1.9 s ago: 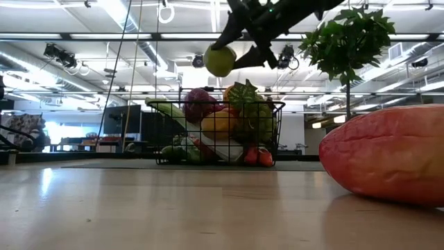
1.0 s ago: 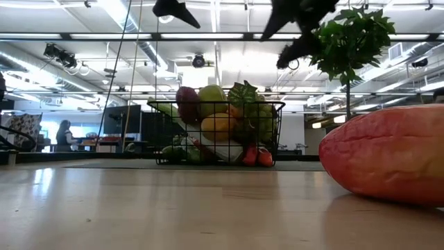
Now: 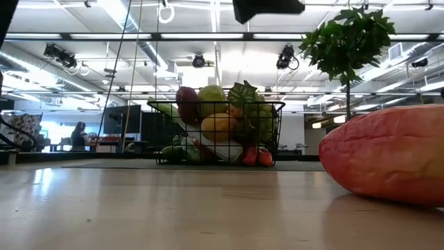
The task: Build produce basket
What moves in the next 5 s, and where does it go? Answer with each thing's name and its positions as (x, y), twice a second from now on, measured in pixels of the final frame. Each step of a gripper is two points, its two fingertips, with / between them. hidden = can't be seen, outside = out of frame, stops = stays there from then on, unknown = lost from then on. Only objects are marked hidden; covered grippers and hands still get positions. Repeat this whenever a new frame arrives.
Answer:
red-orange mango: (397, 156) (397, 156) (397, 155) (398, 153) (369, 136) (293, 98) (227, 66) (198, 63) (178, 78) (175, 91) (166, 91)
robot's left gripper: (300, 7)/outside (344, 51)/(330, 12) (370, 115)/(352, 117) (368, 152)/(345, 168) (373, 151)/(376, 150) (285, 76)/(284, 63) (205, 70)/(220, 64) (181, 60)/(199, 56) (162, 77)/(184, 79) (156, 90)/(175, 95) (164, 74)/(181, 76)

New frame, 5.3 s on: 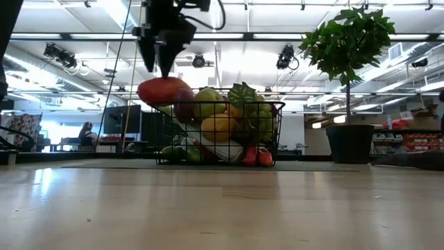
red-orange mango: (164, 91) (156, 92) (154, 92) (158, 91) (174, 86) (169, 87) (143, 113) (129, 137) (132, 148) stops
robot's left gripper: (151, 72)/(166, 78) (150, 39)/(170, 29) (120, 48)/(139, 47) (141, 88)/(163, 84) (157, 104)/(184, 94) (163, 89)/(190, 76) (145, 79)/(168, 71) (144, 99)/(166, 94) (135, 62)/(155, 46) (129, 37)/(148, 5) (115, 42)/(131, 15)

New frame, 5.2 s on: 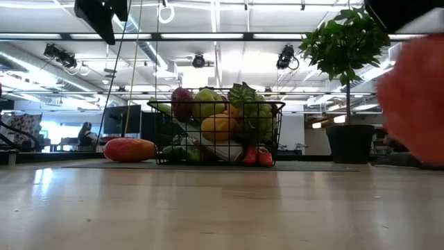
green apple: (208, 105) (208, 105) (208, 105) (208, 105) (207, 106) (205, 107) (205, 107) (205, 107) (205, 107) (202, 108) (197, 111)
orange bell pepper: (420, 99) (266, 20) (250, 36) (236, 57) (228, 77) (223, 92) (223, 92) (223, 92) (223, 93) (220, 94) (216, 95)
purple cabbage: (182, 105) (182, 105) (182, 105) (182, 105) (181, 104) (180, 103) (180, 103) (180, 103) (180, 103) (177, 103) (173, 103)
robot's left gripper: (114, 45)/(126, 22) (112, 63)/(131, 62) (106, 77)/(128, 83) (110, 88)/(127, 95) (117, 89)/(128, 97) (105, 103)/(112, 113) (124, 115)/(135, 117) (129, 132)/(133, 128) (132, 142)/(133, 138) (132, 143)/(135, 140) (127, 147)/(129, 146)
robot's right gripper: outside (261, 0)/(280, 32) (247, 28)/(259, 46) (233, 45)/(247, 61) (224, 60)/(241, 75) (230, 51)/(247, 68) (234, 56)/(251, 74) (236, 60)/(254, 77) (237, 62)/(256, 79) stops

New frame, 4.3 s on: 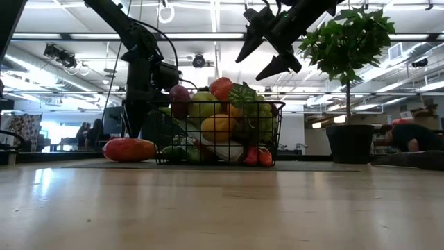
green apple: (205, 107) (198, 110) (197, 112) (197, 112) (187, 121) (174, 131) (178, 132) stops
red-orange mango: (130, 150) (130, 150) (130, 149) (126, 132) (142, 101) (164, 69) (194, 94) (194, 106) (198, 109) stops
orange bell pepper: (223, 93) (217, 95) (216, 96) (215, 97) (212, 101) (208, 106) (207, 108) (216, 101) stops
purple cabbage: (180, 103) (174, 103) (174, 103) (175, 102) (178, 102) (181, 103) (182, 104) (194, 93) (195, 104) (195, 108) (195, 108)
robot's left gripper: (131, 142)/(134, 138) (122, 150)/(124, 148) (128, 147)/(129, 146) (127, 129)/(128, 127) (119, 101)/(121, 97) (162, 65)/(167, 62) (187, 87)/(192, 84) (193, 104)/(197, 103) (200, 79)/(208, 74) (199, 72)/(209, 63) (200, 56)/(212, 53)
robot's right gripper: (237, 62)/(256, 80) (238, 63)/(257, 80) (238, 63)/(256, 80) (238, 63)/(256, 80) (238, 63)/(256, 80) (237, 62)/(256, 80) (237, 62)/(256, 81) (240, 65)/(259, 84) (252, 71)/(272, 88) (319, 86)/(342, 91) (369, 132)/(396, 128)

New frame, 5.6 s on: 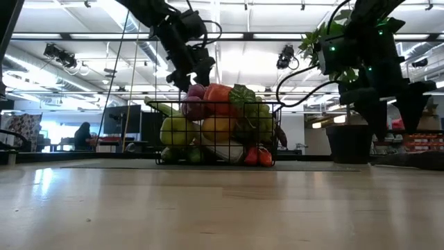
dark eggplant: (413, 160) (413, 160) (413, 160) (413, 160) (413, 160) (394, 146) (346, 110) (299, 74) (256, 36) (239, 67) (231, 60)
robot's left gripper: (197, 97)/(210, 95) (195, 103)/(209, 100) (190, 105)/(204, 101) (197, 75)/(210, 67) (212, 34)/(224, 20) (217, 16)/outside (191, 24)/(201, 9) (158, 28)/(168, 18) (150, 39)/(160, 34) (145, 42)/(155, 39) (140, 43)/(150, 40)
robot's right gripper: (383, 141)/(413, 135) (388, 141)/(417, 133) (390, 140)/(419, 133) (393, 146)/(420, 137) (398, 161)/(427, 152) (393, 168)/(420, 161) (377, 165)/(387, 164) (306, 109)/(316, 113) (251, 45)/(255, 49) (239, 77)/(241, 76) (229, 73)/(232, 71)

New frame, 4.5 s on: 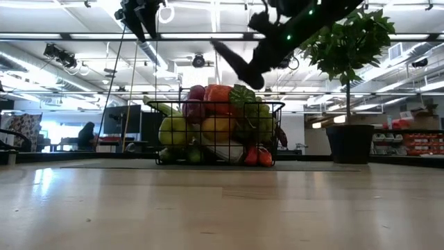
dark eggplant: (239, 67) (231, 60) (243, 87) (246, 92) stops
robot's left gripper: (145, 42)/(155, 39) (140, 43)/(150, 40) (140, 43)/(151, 40) (143, 43)/(154, 39) (184, 5)/outside outside outside (122, 31)/(122, 31) (118, 46)/(118, 46) (118, 62)/(118, 62) (119, 67)/(118, 65)
robot's right gripper: (239, 77)/(241, 76) (229, 73)/(232, 71) (222, 62)/(233, 68) (224, 31)/(234, 47) outside/(254, 21) outside/(287, 2) (318, 27)/(318, 28) (329, 55)/(329, 56) (332, 71)/(332, 71) (333, 82)/(333, 82) (336, 82)/(336, 82)

